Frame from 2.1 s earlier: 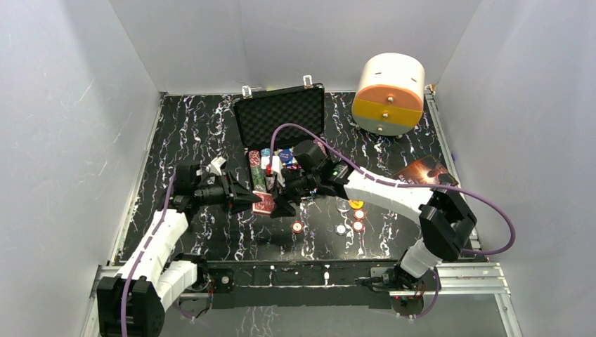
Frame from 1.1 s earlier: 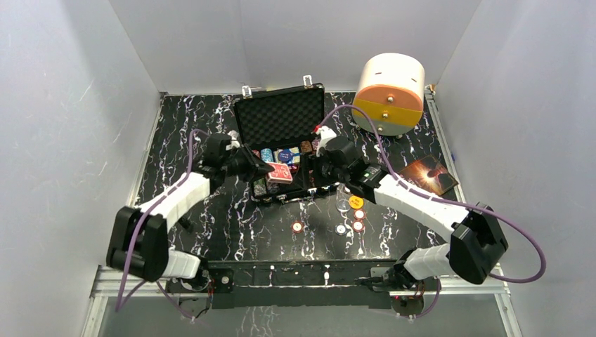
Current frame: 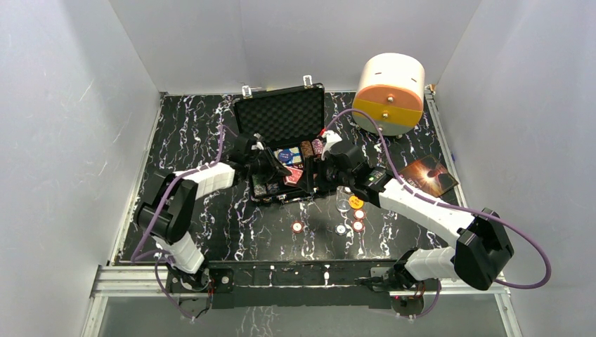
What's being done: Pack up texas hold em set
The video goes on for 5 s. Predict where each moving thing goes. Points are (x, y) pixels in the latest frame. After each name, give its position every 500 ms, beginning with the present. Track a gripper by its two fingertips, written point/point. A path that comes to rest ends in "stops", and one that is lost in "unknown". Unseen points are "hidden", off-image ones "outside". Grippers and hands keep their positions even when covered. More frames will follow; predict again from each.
robot's left gripper: (290, 176)/(292, 174) (286, 181)/(298, 172) (278, 177)/(293, 168) (274, 174)/(290, 167) (237, 173)/(260, 170) (226, 185)/(251, 182) (225, 190)/(249, 187) (225, 190)/(249, 187) (225, 190)/(249, 187) (225, 190)/(250, 186) (218, 193)/(243, 188)
robot's right gripper: (298, 183)/(315, 179) (298, 184)/(315, 180) (298, 186)/(316, 182) (303, 187)/(321, 183) (334, 187)/(355, 185) (335, 204)/(354, 200) (335, 206)/(350, 203) (327, 207)/(342, 203) (327, 204)/(341, 200) (319, 185)/(333, 182) (287, 178)/(300, 174)

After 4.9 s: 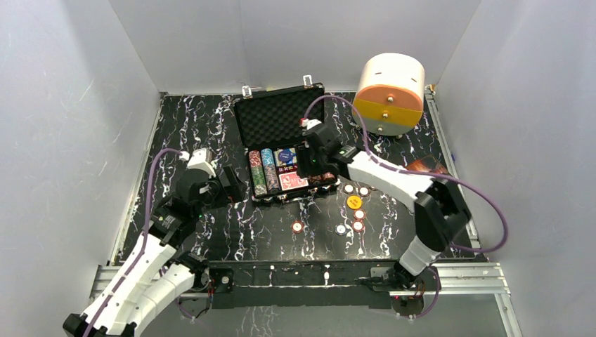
yellow blind button: (354, 202) (354, 202) (354, 202) (354, 202) (354, 202) (354, 202) (354, 202) (353, 195) (336, 178) (295, 181) (293, 181)
robot's right gripper: (298, 173)/(312, 169) (286, 183)/(299, 179) (285, 181)/(303, 175) (297, 169)/(316, 164) (344, 195)/(367, 195) (345, 200)/(365, 201) (347, 199)/(362, 200) (350, 194)/(364, 195) (318, 167)/(333, 167) (290, 180)/(303, 177) (286, 179)/(301, 175)

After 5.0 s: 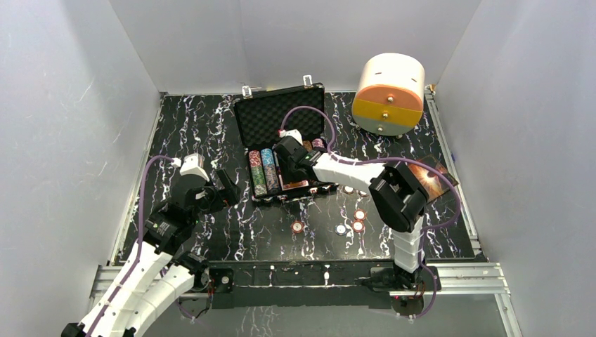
red poker chip: (358, 226) (358, 226) (358, 226) (358, 226) (358, 226) (357, 226) (343, 203) (326, 190) hidden hidden hidden
robot's left gripper: (215, 195)/(240, 189) (215, 195)/(240, 188) (221, 194)/(244, 189) (224, 194)/(248, 190) (225, 195)/(248, 191) (225, 195)/(249, 191) (250, 198)/(270, 193) (299, 204)/(317, 202) (319, 191)/(325, 190) (321, 186)/(321, 186) (320, 171)/(320, 171)
robot's right gripper: (287, 178)/(300, 175) (282, 175)/(302, 170) (336, 193)/(357, 194) (353, 211)/(370, 215) (353, 221)/(370, 226) (352, 222)/(365, 225) (352, 215)/(364, 218) (333, 194)/(343, 199) (320, 183)/(328, 191) (319, 174)/(331, 186) (355, 163)/(367, 176)

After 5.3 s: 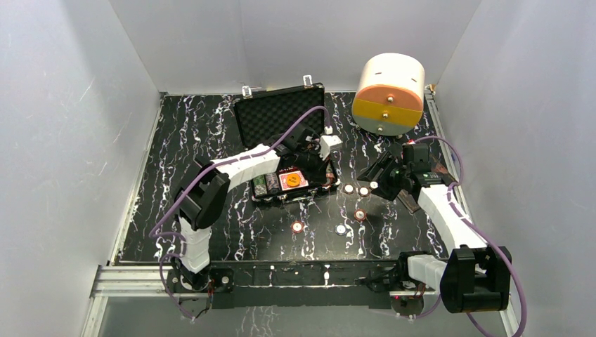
robot's left gripper: (327, 181)/(327, 181) (328, 176)/(328, 176) (328, 175)/(330, 179) (330, 167)/(333, 173) (303, 153)/(316, 160) (269, 163)/(292, 166) (258, 166)/(284, 167) (257, 169)/(283, 170) (257, 169)/(283, 170) (232, 168)/(259, 162) (204, 157)/(232, 145)
robot's right gripper: (359, 177)/(373, 190) (360, 178)/(373, 191) (359, 180)/(372, 193) (359, 189)/(372, 200) (359, 196)/(376, 202) (359, 190)/(376, 193) (351, 211)/(370, 213) (353, 214)/(368, 216) (354, 210)/(366, 212) (328, 205)/(339, 206) (320, 203)/(334, 203)

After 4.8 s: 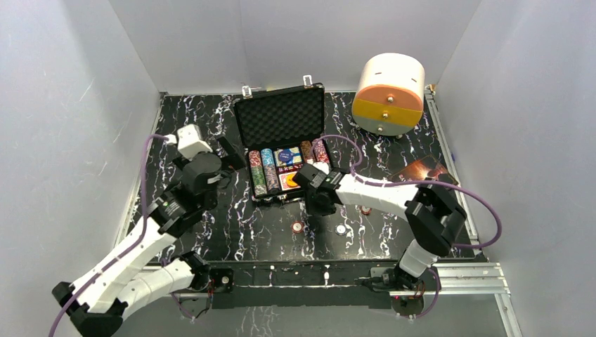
red poker chip: (365, 210) (365, 210) (365, 210) (365, 210) (362, 209) (333, 209) (308, 219) (298, 228) (298, 228) (298, 228) (304, 221)
robot's left gripper: (209, 158)/(236, 147) (207, 158)/(235, 148) (213, 161)/(241, 152) (214, 162)/(242, 153) (215, 163)/(243, 154) (208, 149)/(239, 143) (201, 139)/(233, 132) (200, 139)/(233, 132) (201, 140)/(233, 134) (201, 144)/(233, 137) (226, 178)/(253, 171)
robot's right gripper: (312, 214)/(324, 213) (342, 195)/(361, 199) (354, 204)/(373, 209) (360, 207)/(372, 210) (357, 205)/(369, 208) (323, 207)/(336, 207) (301, 221)/(314, 219) (292, 227)/(305, 224) (288, 228)/(305, 223) (291, 226)/(302, 223) (301, 215)/(312, 214)

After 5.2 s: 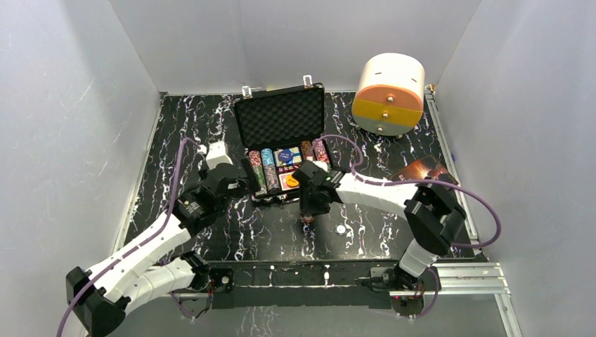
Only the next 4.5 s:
red poker chip: (307, 218) (319, 200) (320, 194) (321, 194) (321, 194) hidden hidden hidden hidden hidden
red poker chip: (307, 219) (319, 201) (320, 195) (321, 195) (321, 195) hidden hidden hidden hidden hidden
robot's left gripper: (231, 182)/(257, 176) (274, 195)/(295, 192) (305, 198)/(316, 196) (316, 191)/(319, 190) (318, 190)/(319, 190) (325, 181)/(325, 181) (330, 174)/(330, 174) (332, 179)/(332, 179) (333, 174)/(333, 174) (332, 173)/(332, 173)
robot's right gripper: (302, 213)/(314, 213) (316, 194)/(326, 199) (317, 187)/(325, 195) (316, 186)/(324, 193) (315, 183)/(327, 195) (342, 170)/(355, 183) (350, 193)/(364, 206) (351, 197)/(364, 209) stops

